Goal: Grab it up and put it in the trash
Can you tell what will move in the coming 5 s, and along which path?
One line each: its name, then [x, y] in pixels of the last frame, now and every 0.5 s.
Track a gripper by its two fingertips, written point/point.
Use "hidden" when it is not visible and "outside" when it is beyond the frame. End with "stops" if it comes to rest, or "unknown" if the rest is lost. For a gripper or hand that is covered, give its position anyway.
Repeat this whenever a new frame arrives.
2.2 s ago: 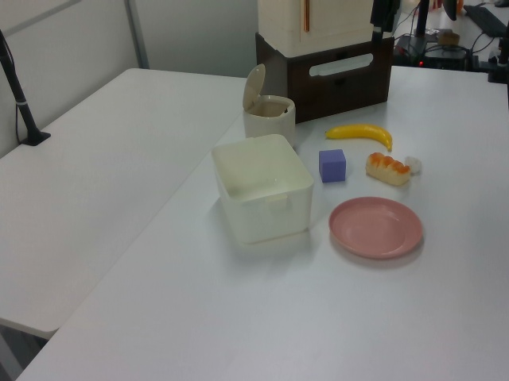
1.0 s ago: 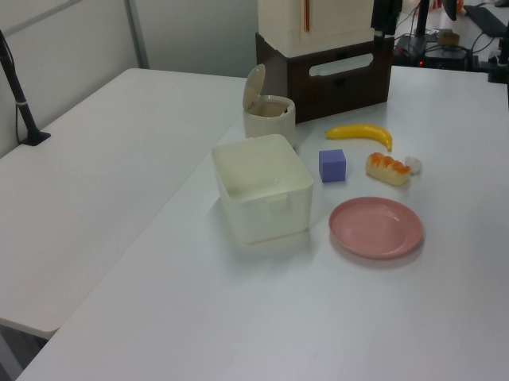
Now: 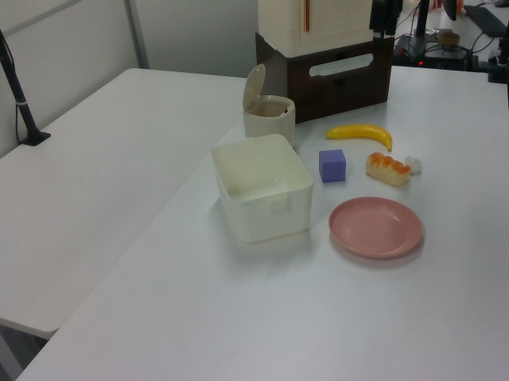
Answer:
gripper: [390, 35]/[377, 48] [390, 36]/[377, 48] [390, 35]/[378, 48] [395, 42]/[386, 57] [405, 71]/[398, 90] [410, 93]/[406, 115] [409, 112]/[408, 135] [416, 120]/[417, 144] [423, 126]/[427, 151] [422, 132]/[429, 157] [413, 139]/[420, 164]

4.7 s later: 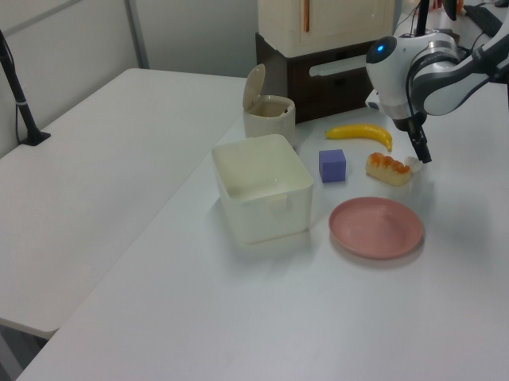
gripper: [419, 136]/[427, 161] [405, 142]/[407, 166] [400, 149]/[399, 173] [405, 139]/[404, 164] [412, 137]/[413, 162] [419, 134]/[422, 159] [426, 140]/[432, 165] [424, 138]/[433, 161] [425, 146]/[435, 169] [419, 146]/[429, 170] [414, 150]/[422, 169]

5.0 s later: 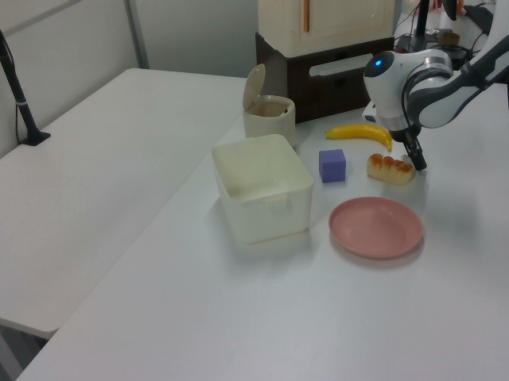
crumpled white paper ball: [409, 163] [406, 162] [405, 162] [403, 161] [398, 160] [396, 158] [395, 154] [394, 150] [385, 139] [370, 124] [335, 96]
gripper: [414, 151]/[422, 169] [417, 161]/[417, 162] [411, 151]/[419, 167] [404, 142]/[414, 165] [400, 141]/[410, 163] [400, 148]/[408, 167] [403, 156]/[405, 161] [402, 153]/[403, 156] [393, 139]/[393, 143] [377, 125]/[377, 129] [342, 98]/[341, 102]

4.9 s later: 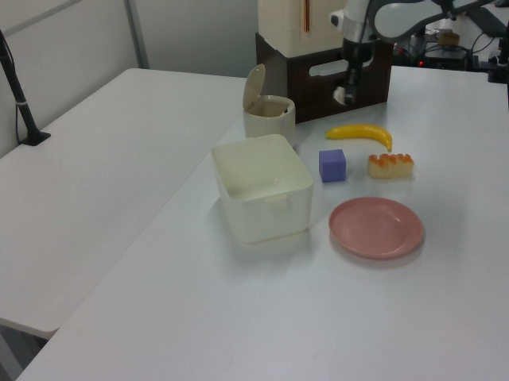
crumpled white paper ball: [341, 95] [305, 101] [287, 83] [278, 88] [270, 93] hidden hidden hidden hidden hidden hidden
gripper: [350, 100]/[349, 104] [309, 108]/[307, 111] [292, 86]/[290, 88] [286, 96]/[283, 98] [275, 100]/[273, 102] [274, 97]/[271, 101] [281, 86]/[269, 103] [296, 66]/[283, 83] [363, 31]/[350, 48] outside/[411, 5] [401, 16]/[384, 26]

